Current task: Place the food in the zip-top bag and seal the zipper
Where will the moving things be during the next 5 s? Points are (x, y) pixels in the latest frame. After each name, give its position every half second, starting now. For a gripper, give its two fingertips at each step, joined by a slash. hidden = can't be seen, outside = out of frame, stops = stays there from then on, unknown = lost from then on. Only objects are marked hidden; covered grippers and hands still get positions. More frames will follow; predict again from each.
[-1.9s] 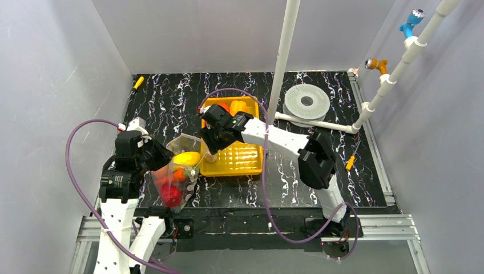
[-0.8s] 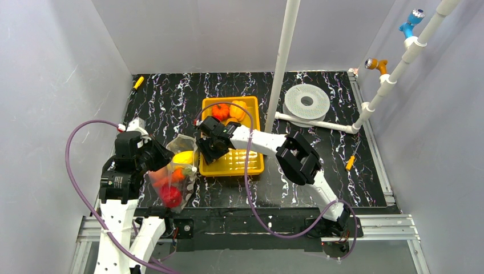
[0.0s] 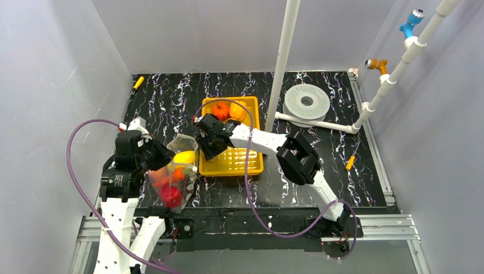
pinkish-orange peach: (158, 175) (158, 174) (160, 173) hidden (167, 170) hidden hidden hidden hidden hidden hidden
robot's right gripper: (207, 159)/(215, 154) (214, 148)/(222, 142) (196, 140)/(205, 134) (172, 165)/(183, 156) (175, 162)/(189, 152) (189, 150)/(198, 143) (214, 126)/(229, 119) (220, 124)/(236, 118) (222, 123)/(238, 117) (226, 129)/(238, 124) (222, 127)/(234, 120)

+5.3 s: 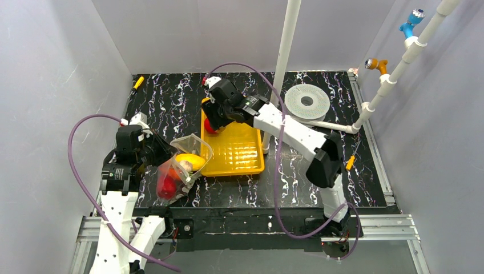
round orange fruit: (218, 126) (201, 148) (188, 163) (194, 158) (200, 151) (195, 151) (182, 146) (191, 145) (193, 143) (189, 142) (178, 139)
yellow mango: (190, 161) (190, 161) (194, 164) (192, 161) (189, 162) (187, 162) (178, 163) (184, 160) (184, 158) (182, 156) (176, 154)
red bell pepper: (166, 188) (166, 188) (163, 179) (169, 190) (170, 191) (171, 192) (181, 197) (180, 194) (177, 191) (180, 190) (187, 189)
pinkish-orange peach: hidden hidden hidden (166, 170) (166, 170) (165, 171) (160, 179) (164, 171) (165, 166) (164, 168) (163, 176)
robot's right gripper: (211, 124)/(224, 117) (196, 152)/(204, 143) (177, 168)/(187, 159) (183, 160)/(198, 148) (188, 154)/(203, 141) (203, 158)/(212, 150) (185, 158)/(195, 149) (197, 143)/(213, 131) (196, 169)/(213, 159) (191, 169)/(203, 161) (190, 149)/(192, 147)

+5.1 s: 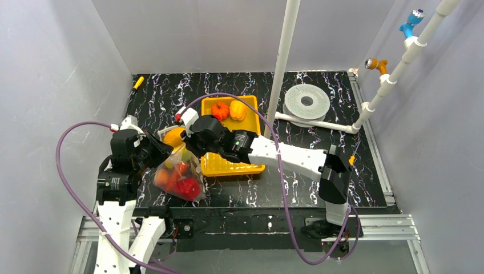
clear zip-top bag: (179, 165) (189, 174) (198, 180) (204, 181) (196, 175) (168, 157) (171, 159) (172, 169) (174, 174) (175, 177) (176, 178)
white garlic bulb: hidden hidden (194, 195) (203, 200) (192, 195) (161, 180) (173, 174) hidden hidden hidden hidden
round orange fruit: (175, 138) (176, 150) (178, 160) (182, 164) (176, 160) (161, 150) (179, 159) (181, 172) (182, 175) (181, 178) (182, 181)
yellow mango: (175, 153) (183, 164) (191, 174) (197, 176) (188, 172) (162, 157) (163, 158) (164, 172) (165, 182) (165, 185) (164, 186)
red bell pepper: (188, 188) (205, 195) (221, 197) (231, 191) (219, 188) (184, 174) (192, 163) hidden (196, 177) stops
orange carrot with green top: (177, 175) (190, 183) (204, 188) (214, 188) (204, 184) (177, 171) (186, 163) hidden hidden hidden hidden
pinkish-orange peach: (163, 179) (181, 191) (197, 202) (204, 204) (190, 198) (151, 177) (164, 176) hidden hidden hidden hidden
robot's left gripper: (171, 148)/(172, 147) (141, 159)/(153, 149) (146, 159)/(159, 149) (156, 171)/(165, 159) (171, 173)/(171, 173) (136, 138)/(136, 138) (137, 163)/(137, 163) (139, 160)/(154, 149) (184, 155)/(201, 168) (185, 149)/(201, 168) (188, 150)/(201, 165)
robot's right gripper: (187, 146)/(189, 143) (182, 152)/(183, 148) (204, 157)/(205, 153) (210, 157)/(210, 153) (210, 156)/(211, 152) (182, 141)/(183, 137) (191, 140)/(193, 137) (196, 158)/(196, 154) (200, 158)/(200, 154) stops

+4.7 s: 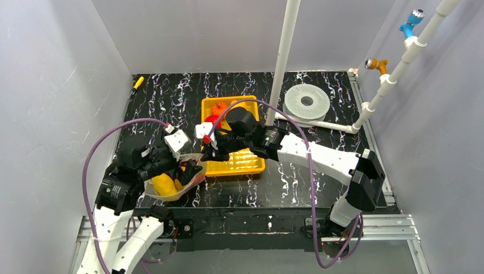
yellow mango: (164, 185) (165, 186) (165, 186) (165, 186) (165, 186) (165, 186) (166, 188) (170, 194) stops
robot's left gripper: (188, 147)/(202, 166) (188, 152)/(196, 162) (190, 156)/(192, 157) (191, 158)/(191, 158) (192, 157)/(192, 158) (191, 157)/(193, 159) (198, 157)/(202, 160) (194, 157)/(194, 157) (195, 158)/(195, 158) (195, 158)/(196, 159) (198, 148)/(205, 154)
robot's right gripper: (200, 159)/(200, 155) (201, 159)/(200, 155) (198, 159)/(200, 142) (205, 163)/(207, 149) (202, 161)/(203, 155) (202, 158)/(202, 157) (201, 158)/(202, 157) (202, 159)/(203, 152) (200, 161)/(200, 152) (198, 157)/(198, 157) (198, 158)/(198, 158)

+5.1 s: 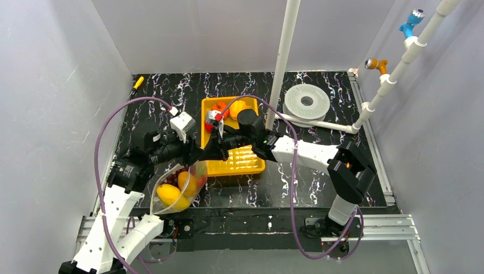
clear zip-top bag: (179, 185) (179, 186) (179, 186) (178, 186) (178, 186) (178, 185) (180, 183) (183, 177) (182, 169) (180, 169) (173, 144)
round orange fruit: (187, 183) (187, 183) (187, 183) (187, 183) (187, 183) (187, 183) (186, 181) (186, 175) (187, 166) (186, 165) (175, 141)
yellow mango: (172, 197) (172, 197) (172, 197) (172, 197) (172, 197) (172, 196) (172, 196) (175, 189) (176, 179) (174, 178) (161, 139)
red bell pepper: (198, 179) (198, 179) (198, 179) (198, 179) (198, 179) (198, 179) (198, 179) (199, 178) (198, 174) (197, 173) (188, 162)
orange carrot with green top: (196, 179) (196, 179) (196, 179) (196, 179) (196, 179) (196, 179) (196, 179) (197, 176) (197, 171) (196, 169) (181, 157)
pinkish-orange peach: hidden hidden hidden hidden hidden hidden (178, 205) (179, 203) (179, 198) (179, 197) (162, 162)
robot's left gripper: (201, 147)/(205, 151) (202, 150)/(205, 153) (202, 152)/(203, 153) (201, 153)/(202, 154) (198, 152)/(198, 153) (193, 157)/(193, 157) (184, 165)/(184, 166) (171, 173)/(172, 173) (158, 179)/(159, 179) (150, 185)/(150, 186) (129, 173)/(154, 181)
robot's right gripper: (198, 158)/(198, 158) (198, 158)/(198, 158) (198, 158)/(198, 158) (197, 163)/(197, 158) (196, 158)/(196, 158) (197, 156)/(197, 156) (199, 152)/(199, 152) (200, 142)/(200, 142) (199, 133)/(199, 133) (197, 132)/(197, 132) (198, 126)/(198, 126)

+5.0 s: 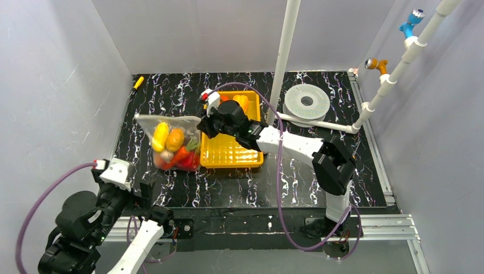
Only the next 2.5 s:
clear zip-top bag: (172, 142) (176, 138) (179, 137) stops
white garlic bulb: (166, 155) (168, 143) (171, 141) stops
round orange fruit: (175, 139) (180, 130) (185, 128) stops
yellow mango: (160, 136) (167, 127) (170, 126) stops
orange carrot with green top: (180, 156) (176, 149) (178, 148) stops
pinkish-orange peach: (161, 160) (161, 150) stops
robot's left gripper: (128, 172)/(153, 179) (132, 158)/(158, 162) (137, 155)/(162, 159) (149, 146)/(172, 150) (155, 137)/(178, 141) (151, 134)/(175, 138)
robot's right gripper: (198, 125)/(198, 125) (194, 124)/(195, 123) (198, 126)/(212, 114) (236, 147)/(250, 124) (289, 123)/(317, 112) (299, 117)/(329, 113)

